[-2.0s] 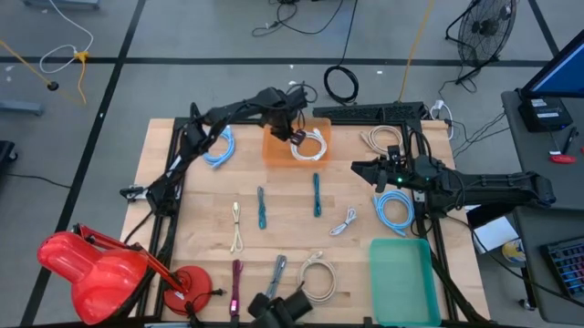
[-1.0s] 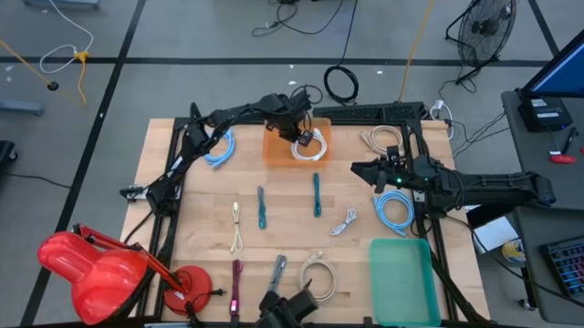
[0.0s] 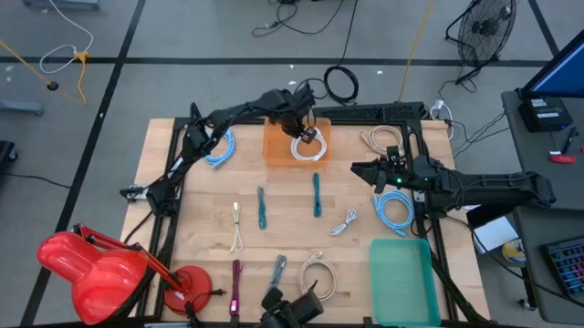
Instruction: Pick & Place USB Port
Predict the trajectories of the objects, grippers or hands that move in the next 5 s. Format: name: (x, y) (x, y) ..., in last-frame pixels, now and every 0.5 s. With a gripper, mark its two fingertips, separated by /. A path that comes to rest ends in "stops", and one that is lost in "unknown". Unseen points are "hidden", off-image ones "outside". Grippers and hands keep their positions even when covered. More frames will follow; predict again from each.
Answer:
robot's left gripper: (298, 135)/(298, 135) (283, 140)/(283, 140) (282, 115)/(282, 115) (271, 108)/(271, 108) (255, 138)/(255, 138) (247, 157)/(247, 157) (249, 154)/(249, 154) stops
robot's right gripper: (351, 167)/(352, 164) (351, 167)/(352, 164) (351, 168)/(352, 164) (351, 169)/(352, 166) (351, 167)/(352, 164) (347, 166)/(348, 163) (334, 187)/(338, 186) (309, 157)/(308, 157) (335, 102)/(329, 99) (298, 126)/(302, 121) (320, 172)/(329, 167)

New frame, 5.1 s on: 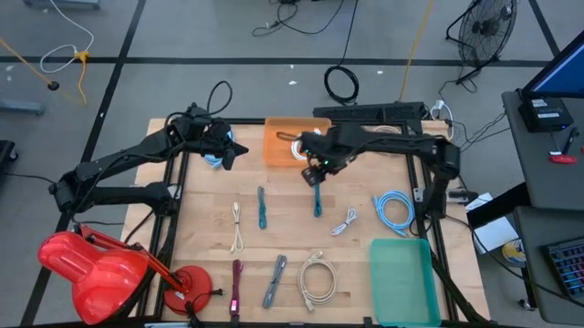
teal bundled cable: (317, 195) (317, 195) (317, 195) (317, 195) (322, 193) (342, 203) (389, 233) (398, 243) (399, 248) stops
robot's right gripper: (319, 179)/(329, 173) (312, 186)/(326, 180) (314, 192)/(326, 188) (316, 196)/(324, 193) (316, 195)/(317, 194) (341, 198)/(342, 197) (397, 234)/(397, 233) (403, 257)/(402, 256) (395, 254)/(395, 253) (401, 249)/(401, 248) (400, 249)/(400, 248)

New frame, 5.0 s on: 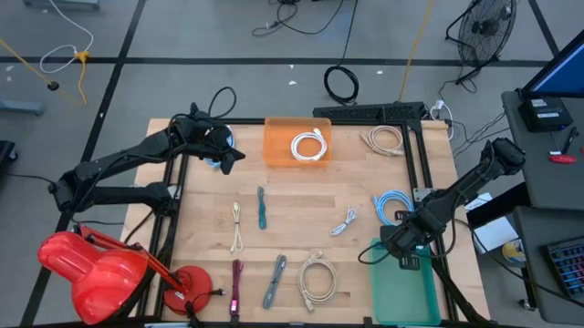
robot's left gripper: (246, 156)/(246, 156) (245, 156)/(245, 156) (245, 156)/(245, 156) (245, 155)/(245, 156) (245, 155)/(245, 155) (245, 155)/(245, 155) (245, 155)/(245, 155) (248, 151)/(248, 151) (253, 143)/(253, 143) (255, 136)/(255, 136) (254, 131)/(254, 131)
robot's right gripper: (400, 249)/(400, 248) (400, 251)/(400, 247) (400, 267)/(400, 263) (413, 268)/(413, 268) (411, 260)/(411, 260) (411, 254)/(411, 254) (393, 270)/(393, 270) (356, 205)/(356, 205) (347, 163)/(347, 163) (346, 145)/(346, 145) (361, 139)/(363, 138)

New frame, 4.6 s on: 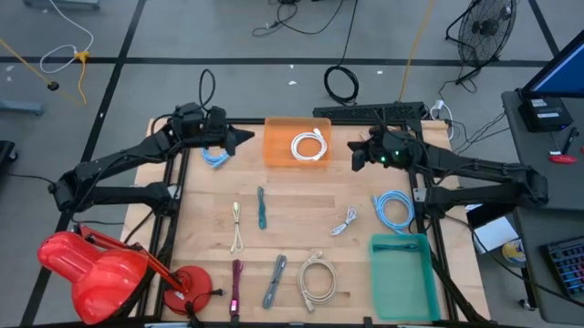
beige coiled cable: (383, 140) (383, 140) (383, 140) (383, 140) (383, 141) (382, 141) (381, 136) (373, 131) (334, 132) (296, 133) (299, 139)
robot's left gripper: (255, 134)/(255, 134) (254, 130)/(255, 130) (255, 132)/(255, 132) (255, 134)/(256, 134) (257, 138)/(258, 138) (258, 140)/(259, 140) (258, 139)/(259, 139) (258, 137)/(258, 137) (259, 142)/(259, 142) (260, 152)/(260, 152) (255, 144)/(255, 145)
robot's right gripper: (348, 143)/(348, 143) (366, 140)/(369, 138) (372, 147)/(378, 142) (374, 155)/(380, 148) (379, 154)/(386, 148) (379, 163)/(383, 160) (381, 159)/(382, 159) (362, 138)/(364, 138) (310, 136)/(311, 136) (278, 140)/(278, 140) (298, 149)/(299, 148)

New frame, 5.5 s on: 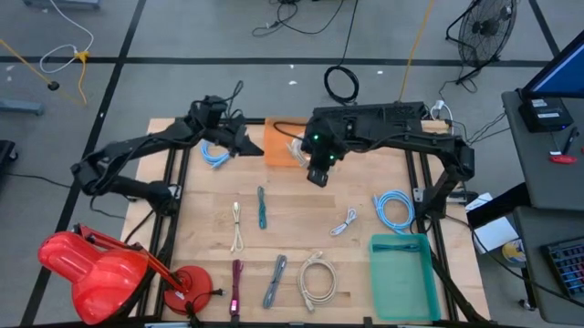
beige coiled cable: (307, 150) (309, 153) (309, 149) (311, 141) (310, 136) (309, 133) (308, 131) (308, 131) (310, 131) (310, 136) (308, 140)
robot's left gripper: (263, 155)/(264, 154) (279, 140)/(280, 141) (292, 132)/(295, 130) (292, 137)/(296, 135) (294, 132)/(297, 130) (299, 129)/(300, 125) (292, 118)/(292, 114) (291, 120)/(292, 117) (297, 123)/(298, 120) (301, 132)/(303, 131) (294, 137)/(299, 138)
robot's right gripper: (309, 169)/(309, 167) (309, 171)/(310, 169) (306, 171)/(307, 170) (303, 160)/(304, 158) (303, 157)/(304, 156) (301, 153)/(302, 151) (302, 151)/(303, 149) (301, 150)/(302, 148) (300, 149)/(301, 147) (301, 150)/(302, 148) (299, 154)/(300, 153)

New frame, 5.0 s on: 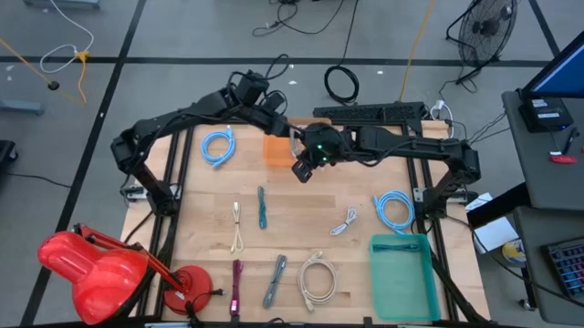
beige coiled cable: (308, 140) (303, 146) (303, 145) (304, 145) (301, 144) (297, 142) (292, 140) (286, 140) (282, 142) (289, 145) (292, 146)
robot's left gripper: (294, 137)/(299, 138) (295, 141)/(300, 142) (295, 145)/(297, 145) (296, 143)/(297, 144) (280, 127)/(281, 127) (287, 134)/(287, 134) (283, 131)/(283, 131) (272, 135)/(273, 135) (270, 135)/(277, 136) (265, 132)/(274, 136) (281, 125)/(286, 128)
robot's right gripper: (299, 154)/(300, 153) (295, 161)/(296, 159) (301, 165)/(302, 164) (300, 166)/(301, 165) (293, 171)/(296, 163) (303, 169)/(306, 163) (326, 166)/(328, 160) (332, 154)/(335, 148) stops

